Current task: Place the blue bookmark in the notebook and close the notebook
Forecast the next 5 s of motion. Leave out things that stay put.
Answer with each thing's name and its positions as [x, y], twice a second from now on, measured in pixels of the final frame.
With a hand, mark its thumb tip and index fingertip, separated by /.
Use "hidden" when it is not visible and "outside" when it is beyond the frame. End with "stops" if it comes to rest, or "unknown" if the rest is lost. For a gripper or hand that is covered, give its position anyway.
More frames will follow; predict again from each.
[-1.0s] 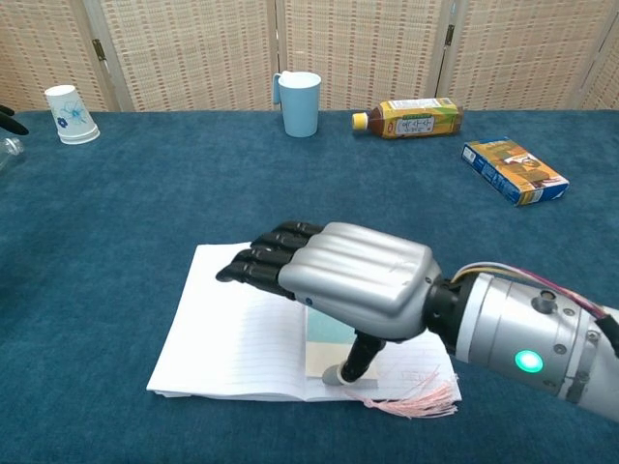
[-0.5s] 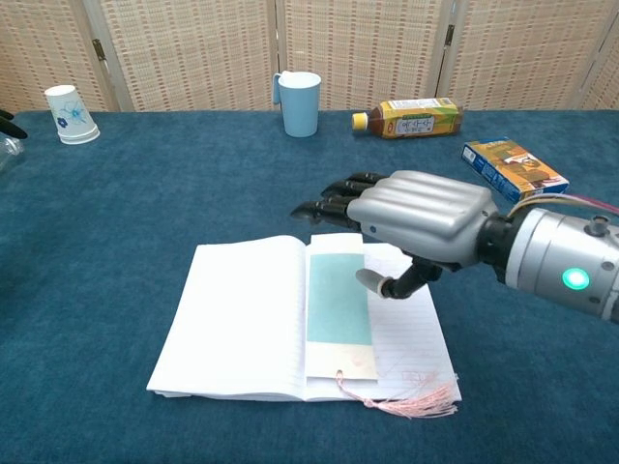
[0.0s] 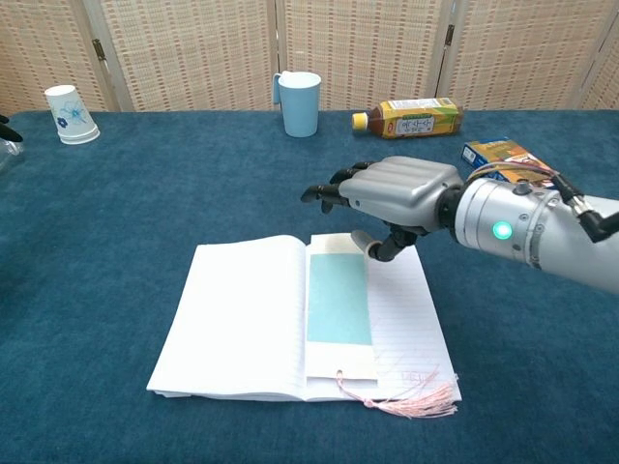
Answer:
blue bookmark with pink tassel: [339, 306] [339, 306] [342, 312] [344, 318] stops
left robot hand: outside outside outside outside outside outside [35, 233]/[91, 165] [67, 308]/[142, 231] [116, 359]/[204, 285] [133, 395]/[230, 318] [164, 397]/[259, 319]
right robot hand: [354, 235]/[325, 211] [354, 240]/[334, 222] [355, 255]/[335, 236] [358, 254]/[335, 237] [372, 275]/[325, 215] [417, 304]/[366, 245] outside outside outside outside outside

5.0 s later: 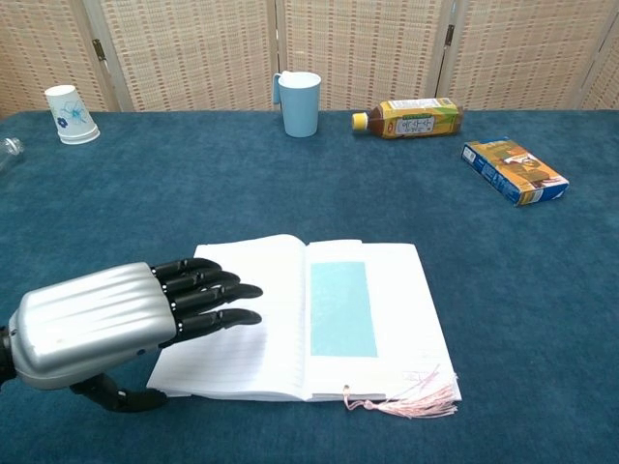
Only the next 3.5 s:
white and yellow notebook: [305, 322] [306, 321] [311, 316] [322, 311] [338, 309] [367, 315] [378, 326] [379, 329]
left robot hand: [164, 397]/[259, 319] [184, 395]/[274, 315] [198, 376]/[240, 334] [217, 339]/[240, 320] [247, 317]/[261, 315] [309, 323]/[335, 317] [339, 322]/[434, 255] [250, 250]/[312, 145]

